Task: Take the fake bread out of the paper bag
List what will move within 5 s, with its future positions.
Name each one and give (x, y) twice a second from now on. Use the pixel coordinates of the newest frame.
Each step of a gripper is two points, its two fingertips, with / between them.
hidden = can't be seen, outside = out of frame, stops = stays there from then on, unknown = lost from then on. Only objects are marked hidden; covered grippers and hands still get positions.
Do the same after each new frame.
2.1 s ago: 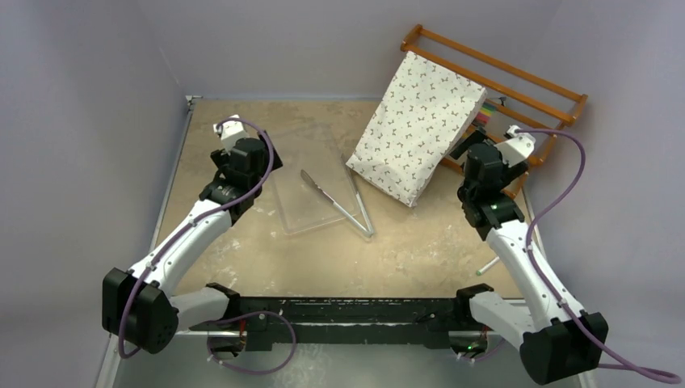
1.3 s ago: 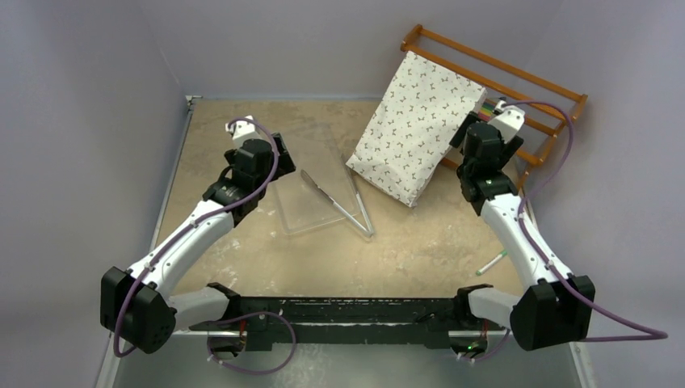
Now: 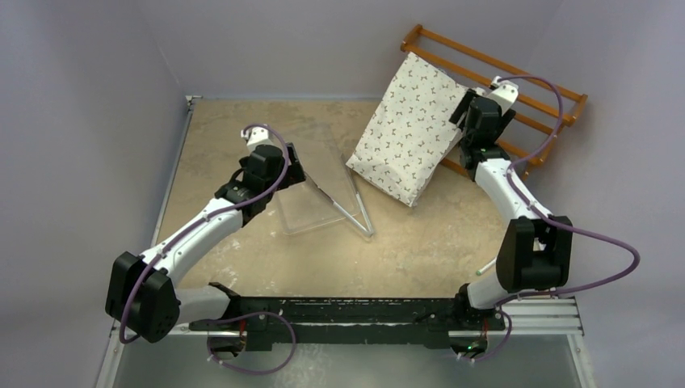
patterned paper bag: (413, 129) (417, 134) (421, 140) (413, 143) (403, 147) (397, 147) (392, 147) (384, 148) (376, 145) stops
metal tongs: (345, 199) (345, 199) (345, 199) (343, 198) (340, 198) (340, 198) (339, 197) (338, 191) (339, 185) stops
robot's left gripper: (273, 176)/(301, 167) (274, 175)/(302, 167) (278, 176)/(304, 166) (282, 162)/(309, 152) (294, 124)/(322, 111) (327, 96)/(353, 83) (356, 93)/(381, 79) (361, 85)/(385, 71) (346, 106)/(374, 98) (331, 106)/(362, 100) (341, 103)/(352, 101)
robot's right gripper: (465, 109)/(489, 121) (477, 114)/(477, 114) (482, 121)/(482, 121) (455, 129)/(455, 129) (436, 142)/(436, 142) (425, 143)/(425, 143) (406, 142)/(406, 142) (376, 149)/(376, 149) (368, 148)/(368, 148) (359, 159)/(359, 159) (364, 164)/(364, 164)

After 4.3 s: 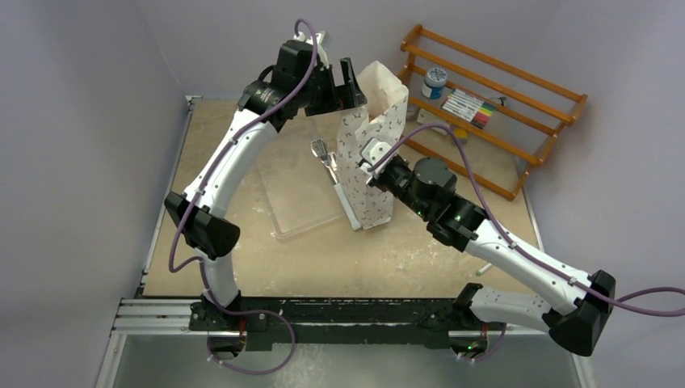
patterned paper bag: (371, 145) (375, 146) (379, 146) (388, 138) (402, 113) (375, 68) (249, 66) (242, 146) (238, 153) (233, 157) (225, 162)
golden fake bread: hidden hidden hidden (384, 126) (397, 107) (371, 66) (241, 51) (231, 128) (226, 135) (220, 138) hidden
robot's left gripper: (336, 105)/(365, 99) (330, 105)/(357, 100) (356, 103)/(356, 103) (370, 93)/(370, 93) (381, 66)/(381, 66) (350, 14)/(350, 14) outside (195, 83)/(195, 83) (192, 114)/(192, 114) (176, 94)/(176, 94) (194, 120)/(194, 120)
robot's right gripper: (361, 154)/(361, 154) (362, 163)/(362, 163) (368, 164)/(370, 161) (378, 162)/(396, 147) (392, 159)/(418, 144) (393, 158)/(431, 139) (362, 157)/(395, 139) (338, 173)/(365, 154) (333, 187)/(355, 168) (329, 192)/(351, 172) (327, 202)/(348, 182)

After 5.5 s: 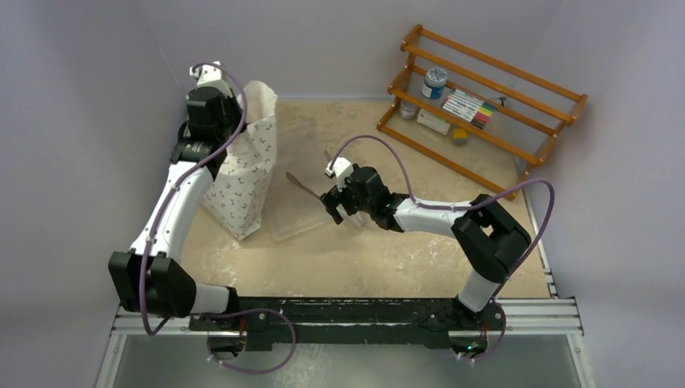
patterned paper bag: (236, 161) (267, 174) (259, 181) (251, 188) (242, 195) (227, 204) (216, 210) (215, 211) (220, 209) (233, 203) (244, 197)
metal tongs: (334, 195) (334, 195) (335, 194) (335, 192) (337, 190) (340, 187) (340, 185) (335, 197) (327, 212) (318, 216) (310, 220)
golden fake bread: hidden (268, 148) (263, 160) (259, 172) (255, 182) hidden hidden hidden hidden hidden hidden
robot's left gripper: (243, 111)/(243, 111) (287, 124)/(287, 124) (286, 150)/(286, 150) (268, 154)/(268, 154) (265, 156)/(265, 156) (256, 158)/(256, 158) (252, 169)/(252, 169) (254, 172)/(254, 172) (259, 171)/(259, 171) (275, 169)/(275, 169) (301, 151)/(301, 151)
robot's right gripper: (326, 209)/(346, 190) (331, 205)/(352, 187) (330, 210)/(348, 192) (331, 211)/(348, 195) (333, 210)/(344, 199) (338, 203)/(349, 194) (345, 201)/(356, 192) (344, 213)/(354, 203) (336, 233)/(345, 222) (327, 240)/(334, 229) (320, 240)/(326, 229)

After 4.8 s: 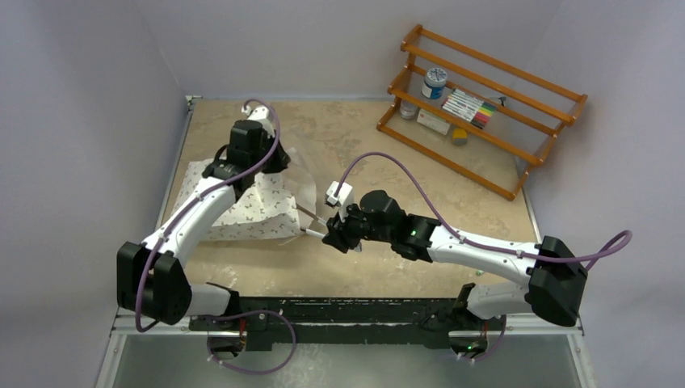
patterned paper bag: (242, 198) (249, 196) (256, 193) (253, 192) (248, 191) (246, 192) (245, 190) (245, 189) (243, 188) stops
metal tongs: (312, 219) (306, 222) (300, 226) (296, 221) (291, 215) (286, 212) stops
clear plastic tray: (294, 184) (302, 183) (310, 181) (312, 180) stops
robot's left gripper: (290, 158)/(290, 158) (318, 147)/(318, 147) (297, 154)/(297, 154) (298, 162)/(298, 162) (300, 164)/(300, 164) (299, 168)/(299, 168) (298, 163)/(298, 163) (296, 161)/(296, 161) (295, 159)/(295, 159) (290, 155)/(290, 155) (286, 156)/(286, 156)
robot's right gripper: (322, 240)/(328, 229) (313, 243)/(320, 232) (310, 246)/(317, 236) (309, 236)/(317, 226) (304, 235)/(312, 225) (298, 235)/(308, 223) (294, 235)/(303, 224) (294, 233)/(302, 223) (290, 235)/(301, 219) (290, 228)/(294, 222) (294, 226)/(295, 225)

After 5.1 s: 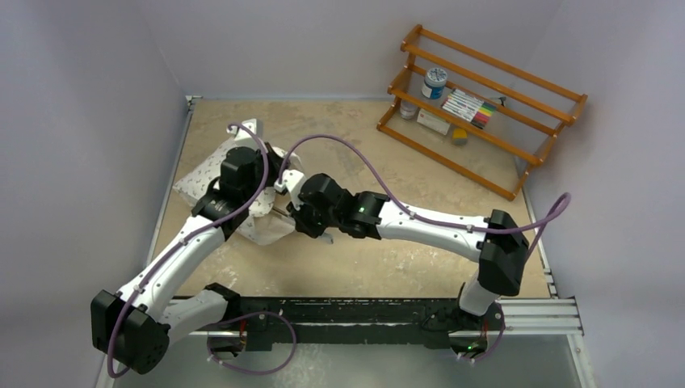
patterned paper bag: (239, 189) (228, 187) (225, 189) (227, 192) (229, 194) (227, 191) (226, 191) (226, 197) stops
metal tongs: (285, 213) (301, 217) (298, 220) (284, 213) (275, 212) (284, 235) (290, 251) (291, 253) (290, 253) stops
robot's left gripper: (288, 161)/(288, 161) (271, 162)/(271, 162) (274, 162)/(274, 162) (280, 166)/(280, 166) (280, 166)/(280, 166) (282, 169)/(282, 169) (282, 178)/(282, 178) (281, 186)/(281, 186) (282, 193)/(282, 193) (280, 193)/(280, 193) (277, 190)/(277, 190)
robot's right gripper: (297, 227)/(298, 224) (317, 230)/(319, 228) (312, 233)/(314, 230) (290, 231)/(298, 221) (287, 225)/(296, 214) (278, 215)/(288, 204) (292, 234)/(305, 218) (304, 259)/(317, 241) (300, 273)/(311, 255) (306, 268)/(310, 262) (302, 264)/(306, 259)

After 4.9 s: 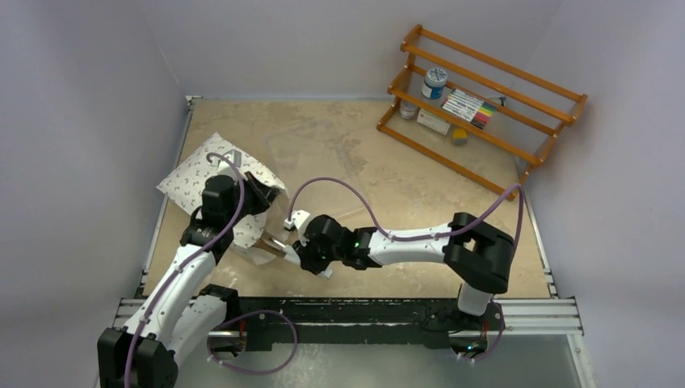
metal tongs: (286, 250) (293, 248) (295, 248) (294, 248) (294, 248) (293, 248) (291, 248) (289, 248) (275, 243) (264, 238) (264, 228)
robot's left gripper: (278, 190)/(278, 190) (276, 188)/(276, 188) (277, 188)/(277, 188) (279, 187)/(279, 187) (279, 188)/(279, 188) (280, 187)/(280, 187) (280, 187)/(280, 187) (277, 184)/(277, 184) (269, 174)/(269, 174) (264, 179)/(264, 179) (261, 179)/(261, 179)
robot's right gripper: (302, 266)/(305, 261) (308, 257)/(311, 255) (303, 266)/(316, 258) (296, 241)/(316, 220) (294, 229)/(314, 209) (291, 263)/(307, 240) (297, 270)/(309, 251) (295, 268)/(303, 257) (286, 262)/(293, 251) (276, 255)/(283, 245) (272, 245)/(280, 235)

